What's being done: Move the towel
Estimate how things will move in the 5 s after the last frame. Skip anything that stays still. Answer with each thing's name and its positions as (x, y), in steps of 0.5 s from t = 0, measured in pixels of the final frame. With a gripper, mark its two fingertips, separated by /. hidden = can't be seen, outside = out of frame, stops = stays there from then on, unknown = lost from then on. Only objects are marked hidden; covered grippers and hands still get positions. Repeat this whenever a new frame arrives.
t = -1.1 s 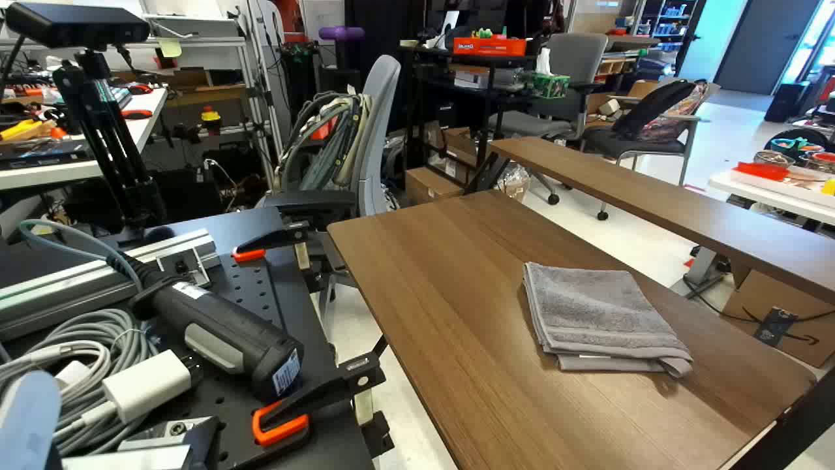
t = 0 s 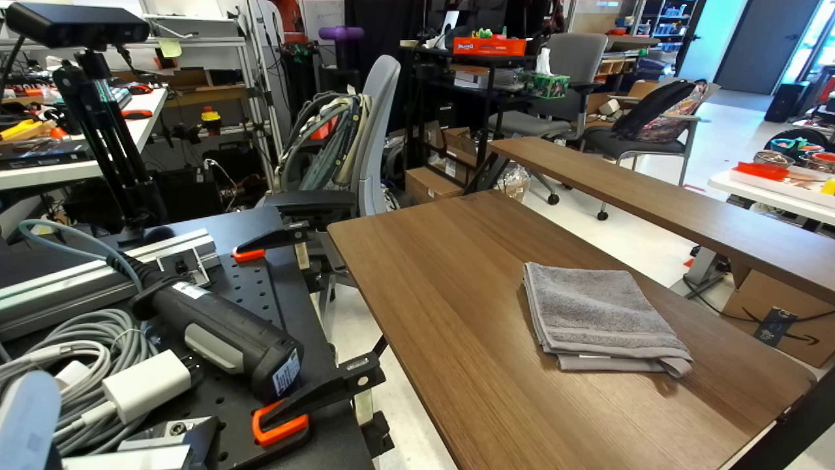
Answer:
gripper: outside outside outside outside (584, 7)/outside (634, 115)/(587, 89) (626, 126)/(583, 99) (595, 208)/(563, 179) (615, 278)/(582, 245) (621, 320)/(586, 284) (615, 344)/(577, 307)

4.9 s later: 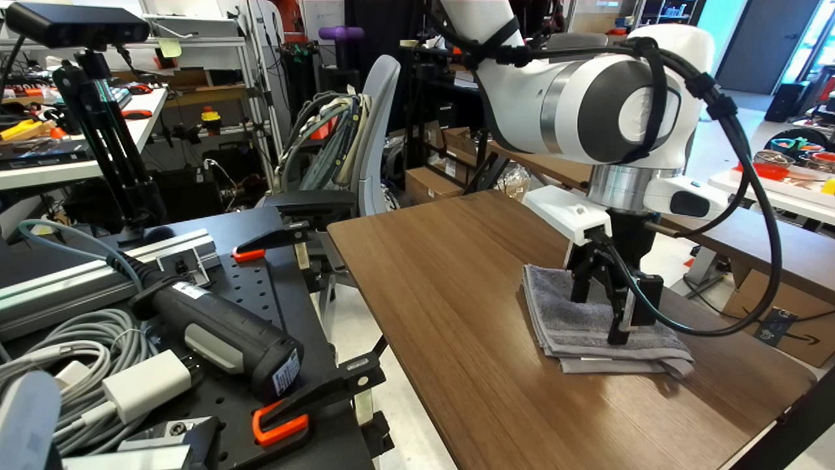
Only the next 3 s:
folded gray towel: (601, 320) (592, 323) (575, 326) (554, 330) (525, 340) (503, 335) (500, 325)
gripper: (615, 342)/(578, 306) (607, 352)/(562, 317) (599, 350)/(545, 322) (584, 347)/(525, 327) (555, 356)/(498, 334) (529, 336)/(478, 310) (528, 283)/(479, 258)

